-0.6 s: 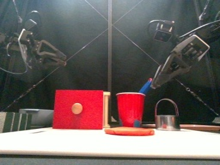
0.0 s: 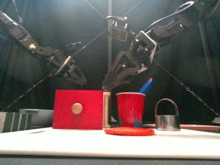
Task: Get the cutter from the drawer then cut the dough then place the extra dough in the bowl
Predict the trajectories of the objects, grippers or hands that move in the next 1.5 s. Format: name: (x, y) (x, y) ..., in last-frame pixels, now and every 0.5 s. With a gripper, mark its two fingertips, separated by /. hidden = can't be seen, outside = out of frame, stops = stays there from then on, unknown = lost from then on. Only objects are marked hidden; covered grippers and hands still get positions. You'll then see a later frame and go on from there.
red drawer with wooden knob: (79, 110) (79, 110) (80, 110) (85, 110)
robot's left gripper: (86, 86)/(90, 85) (87, 96)/(91, 98) (89, 100)/(92, 101) (89, 100)/(92, 102)
robot's right gripper: (100, 73)/(99, 82) (76, 85)/(78, 92) (75, 99)/(77, 101) (76, 99)/(79, 98)

